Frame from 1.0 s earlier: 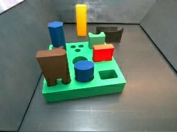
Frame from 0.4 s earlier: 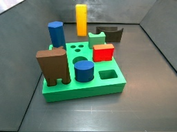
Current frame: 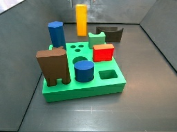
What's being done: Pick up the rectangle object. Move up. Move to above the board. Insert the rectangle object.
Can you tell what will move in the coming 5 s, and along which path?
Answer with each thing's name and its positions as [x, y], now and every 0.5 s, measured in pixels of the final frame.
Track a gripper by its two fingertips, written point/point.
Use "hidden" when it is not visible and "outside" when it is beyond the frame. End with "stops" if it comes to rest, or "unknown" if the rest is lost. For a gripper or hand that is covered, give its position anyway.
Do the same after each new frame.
yellow rectangular block: [81, 20] [81, 20] [80, 20] [79, 19] [79, 12] [78, 3] [77, 5] hidden hidden [81, 3] [85, 6]
gripper: [91, 8]/[74, 8] [87, 16]/[78, 16] [85, 15]/[78, 15] [83, 14]/[76, 14] [83, 6]/[76, 6] outside outside outside outside outside outside

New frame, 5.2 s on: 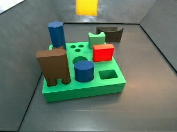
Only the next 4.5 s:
yellow rectangular block: [87, 7] [92, 6] [108, 24] [113, 36] [113, 49] [106, 54] [104, 57] [104, 56] [110, 58] [119, 65]
green board with holes: [82, 71] [82, 71] [82, 71] [82, 71] [82, 71] [79, 70] [78, 70] [79, 68] [83, 71] [90, 76]
brown two-legged block: [54, 67] [54, 67] [54, 67] [54, 67] [54, 67] [49, 65] [48, 65] [50, 64] [55, 66] [61, 72]
blue oval peg: [84, 71] [84, 71] [84, 71] [84, 71] [84, 71] [80, 70] [79, 70] [80, 69] [85, 71] [91, 76]
blue hexagonal peg: [57, 36] [57, 36] [57, 36] [57, 36] [57, 36] [55, 36] [55, 36] [55, 35] [58, 36] [63, 38]
red block: [103, 53] [103, 53] [103, 53] [103, 53] [103, 53] [100, 52] [100, 52] [100, 51] [104, 53] [110, 57]
gripper: outside outside [120, 7]/[101, 8] [122, 29]/[106, 30] [121, 42]/[107, 45] [113, 48]/[99, 50] [111, 51]/[97, 53] [111, 48]/[98, 51] [117, 53]/[103, 56] [127, 61]/[112, 64]

